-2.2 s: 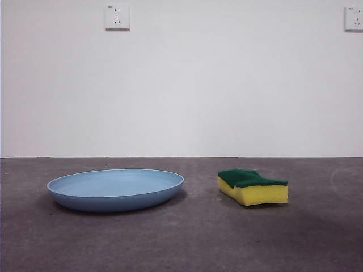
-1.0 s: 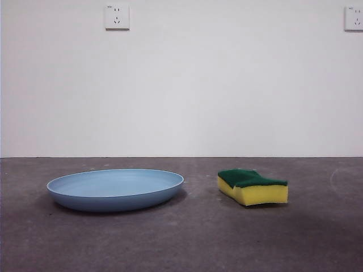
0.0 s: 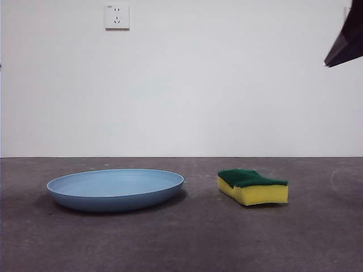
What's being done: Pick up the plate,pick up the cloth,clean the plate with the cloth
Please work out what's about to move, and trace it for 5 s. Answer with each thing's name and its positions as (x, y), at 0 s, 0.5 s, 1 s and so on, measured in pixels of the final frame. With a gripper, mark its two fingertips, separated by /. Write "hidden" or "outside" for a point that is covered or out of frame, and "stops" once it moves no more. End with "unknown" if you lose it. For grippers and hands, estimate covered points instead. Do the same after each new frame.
blue plate: (115, 190) (115, 190) (115, 190) (115, 190) (115, 190) (120, 185) (114, 130) (91, 89) (80, 90) (112, 88) (151, 84)
yellow and green sponge: (252, 187) (252, 187) (252, 187) (252, 187) (252, 187) (252, 187) (252, 187) (252, 187) (255, 187) (215, 130) (171, 67)
left gripper: (1, 66)/(0, 67) (33, 74)/(6, 93) (61, 125)/(34, 138) (73, 166)/(48, 178) (78, 185)/(55, 191) (77, 176)/(67, 177) (69, 120)/(64, 119) (45, 77)/(39, 78) (33, 76)/(27, 77) (63, 78)/(57, 79) (100, 78)/(94, 79)
right gripper: (325, 63)/(328, 66) (302, 54)/(343, 81) (298, 52)/(346, 83) (300, 54)/(348, 86) (301, 55)/(349, 87) (296, 54)/(343, 84) (263, 78)/(307, 100) (234, 152)/(276, 156) (240, 189)/(266, 182) (208, 136)/(224, 129) (169, 69)/(178, 65)

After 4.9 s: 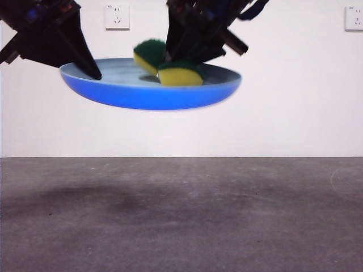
blue plate: (150, 84) (152, 87) (157, 77) (164, 68) (147, 87) (127, 140) (119, 180) (110, 192) stops
yellow and green sponge: (168, 63) (185, 90) (171, 59) (155, 56) (185, 49) hidden hidden hidden (264, 93) (248, 186) (255, 186)
left gripper: (100, 78)/(94, 80) (100, 74)/(95, 75) (104, 72)/(99, 74) (110, 63)/(104, 65) (96, 79)/(90, 80) (83, 119)/(78, 119) (75, 164)/(69, 164) (76, 155)/(58, 156) (90, 77)/(54, 83) (83, 31)/(46, 41) (80, 24)/(44, 31)
right gripper: (167, 66)/(176, 62) (181, 93)/(191, 87) (171, 64)/(180, 62) (157, 59)/(168, 56) (184, 53)/(193, 49) outside outside outside (258, 97)/(268, 91) (230, 162)/(258, 159) (218, 124)/(272, 125)

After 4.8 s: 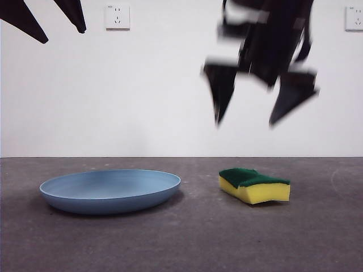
left gripper: (83, 32)/(46, 42) (76, 9)/(39, 10) outside (6, 35)/(3, 39) (6, 50)/(3, 55) outside outside outside outside outside outside
right gripper: (218, 124)/(272, 125) outside outside (338, 28)/(341, 33) (339, 30)/(342, 35) (339, 31)/(342, 36) stops

